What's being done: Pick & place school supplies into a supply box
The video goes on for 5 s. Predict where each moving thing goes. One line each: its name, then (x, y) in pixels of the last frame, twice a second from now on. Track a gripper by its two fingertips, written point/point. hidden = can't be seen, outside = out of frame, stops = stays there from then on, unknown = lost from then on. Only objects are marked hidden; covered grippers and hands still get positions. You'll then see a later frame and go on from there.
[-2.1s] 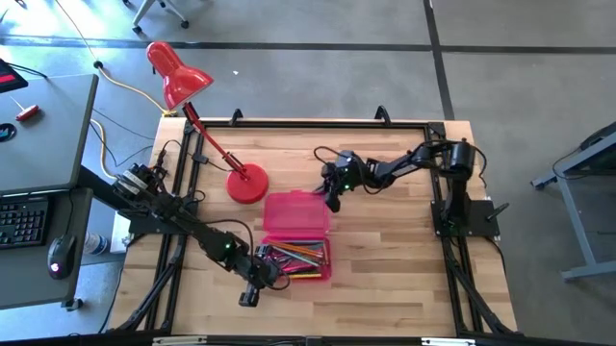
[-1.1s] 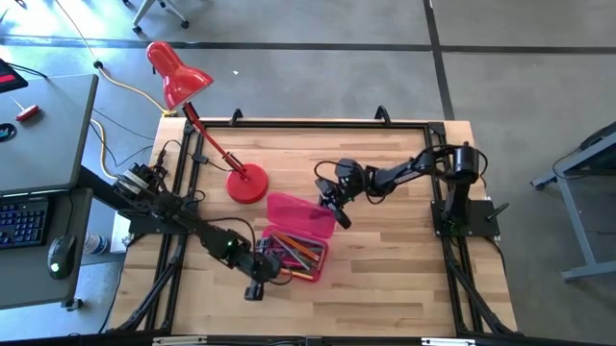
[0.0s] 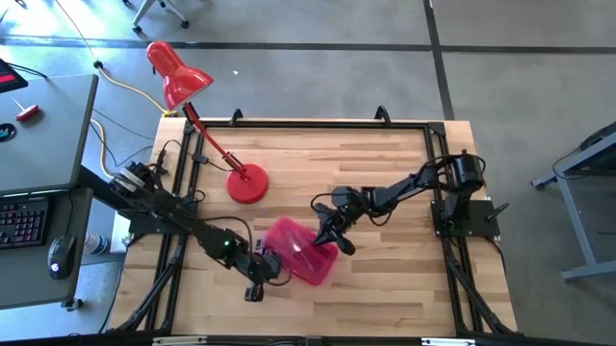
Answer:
pink plastic supply box: (299, 251) (295, 261) (295, 262) (296, 267) (299, 270) (302, 273) (306, 272) (312, 263) (315, 244) stops
robot's left gripper: (277, 276)/(277, 278) (267, 290)/(266, 292) (252, 298)/(251, 300) (246, 281)/(246, 283) (257, 261)/(257, 263) (274, 272)/(274, 274) (279, 274)/(278, 276) (289, 255)/(289, 257) (291, 251)/(291, 253) (294, 250)/(294, 252) (256, 221)/(256, 223)
robot's right gripper: (315, 246)/(315, 246) (313, 246)/(313, 246) (312, 245)/(312, 245) (313, 256)/(313, 256) (317, 274)/(317, 274) (319, 275)/(319, 275) (324, 292)/(324, 292) (335, 290)/(335, 290) (347, 256)/(347, 256) (346, 245)/(346, 245) (373, 227)/(373, 227)

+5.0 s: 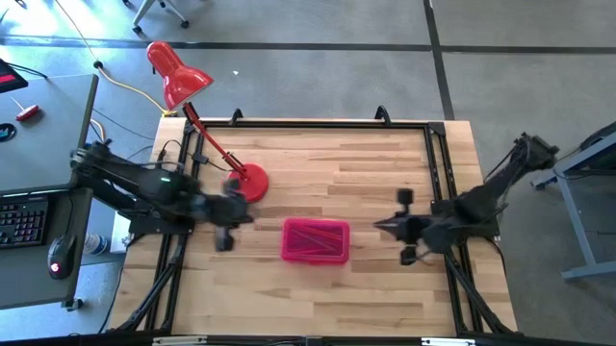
robot's left gripper: (256, 221)/(256, 223) (230, 228)/(229, 230) (229, 208)/(229, 210) (233, 204)/(233, 206) (243, 204)/(243, 206) stops
robot's right gripper: (373, 227)/(373, 227) (387, 228)/(387, 228) (395, 214)/(395, 214) (394, 201)/(394, 201) (391, 195)/(391, 195) (391, 189)/(391, 189) stops

